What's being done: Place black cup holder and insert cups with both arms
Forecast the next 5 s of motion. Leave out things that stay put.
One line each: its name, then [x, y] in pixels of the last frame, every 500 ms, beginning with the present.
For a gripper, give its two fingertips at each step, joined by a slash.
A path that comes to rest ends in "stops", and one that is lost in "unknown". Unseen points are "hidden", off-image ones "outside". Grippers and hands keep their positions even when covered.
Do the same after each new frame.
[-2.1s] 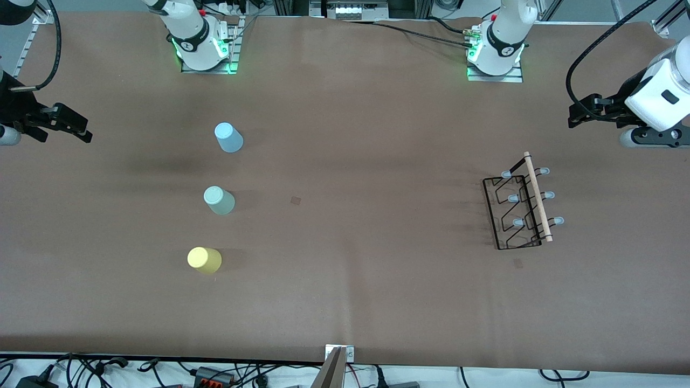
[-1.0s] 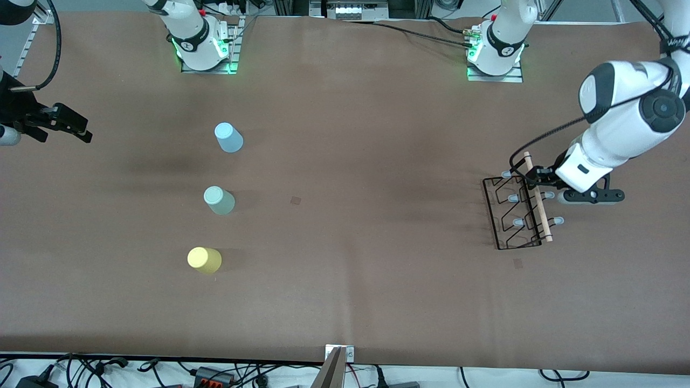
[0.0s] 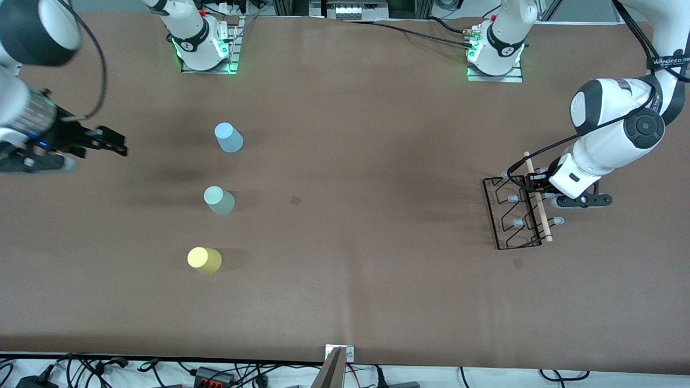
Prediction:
black wire cup holder with wooden handle: [521, 207] [520, 205] [494, 199] [418, 192] [368, 196] [356, 200] stops
pale green cup: [219, 200] [219, 200] [219, 200] [219, 200] [219, 200] [219, 200] [219, 200] [216, 204] [247, 200] [291, 186] [318, 173]
robot's left gripper: [529, 190]/[544, 189] [532, 189]/[538, 188] [505, 182]/[510, 182] [413, 170]/[419, 169] [361, 176]/[366, 175] [345, 183]/[355, 182] [382, 195]/[417, 191] [505, 195]/[547, 193] [603, 168]/[645, 168] [595, 135]/[638, 136] [591, 133]/[635, 131]
robot's right gripper: [85, 154]/[123, 152] [134, 177]/[169, 174] [153, 186]/[186, 186] [180, 192]/[210, 192] [193, 195]/[222, 197] [195, 194]/[224, 196] [198, 193]/[226, 195] [204, 196]/[223, 197] [216, 197]/[238, 197] [275, 176]/[298, 173] [305, 158]/[327, 155]

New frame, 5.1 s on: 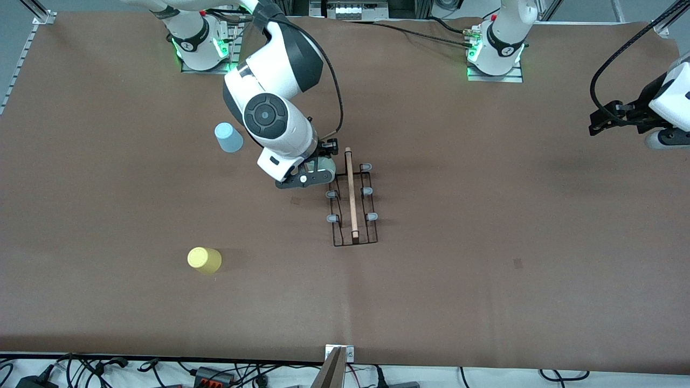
yellow cup: [205, 260] [205, 260] [205, 260] [205, 260] [205, 260] [205, 260] [205, 260] [205, 261] [219, 255] [281, 228] [317, 220]
robot's right gripper: [305, 158]/[327, 155] [310, 158]/[331, 155] [310, 160]/[332, 157] [303, 166]/[336, 163] [220, 219]/[251, 227] [173, 256]/[203, 264] [182, 256]/[212, 262] [189, 256]/[210, 260] [192, 254]/[215, 255] [265, 223]/[290, 220] [306, 214]/[330, 211]

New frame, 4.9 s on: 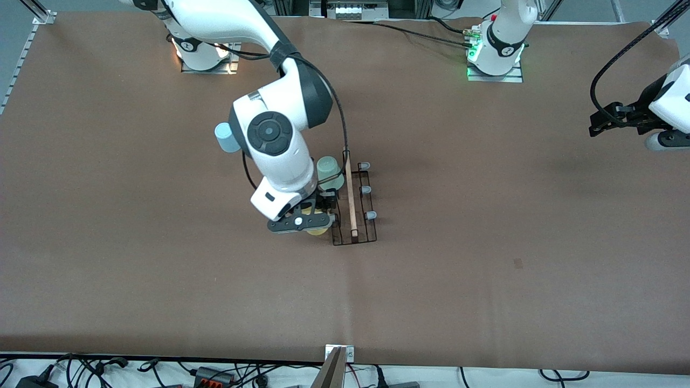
yellow cup: [315, 220] [326, 218] [335, 216] stops
robot's right gripper: [300, 215]/[324, 212] [314, 212]/[338, 210] [320, 211]/[343, 208] [322, 211]/[344, 208] [315, 212]/[347, 209] [268, 211]/[303, 210] [189, 222]/[226, 224] [116, 218]/[154, 224] [35, 191]/[77, 194] [34, 178]/[76, 181] [53, 147]/[92, 149]

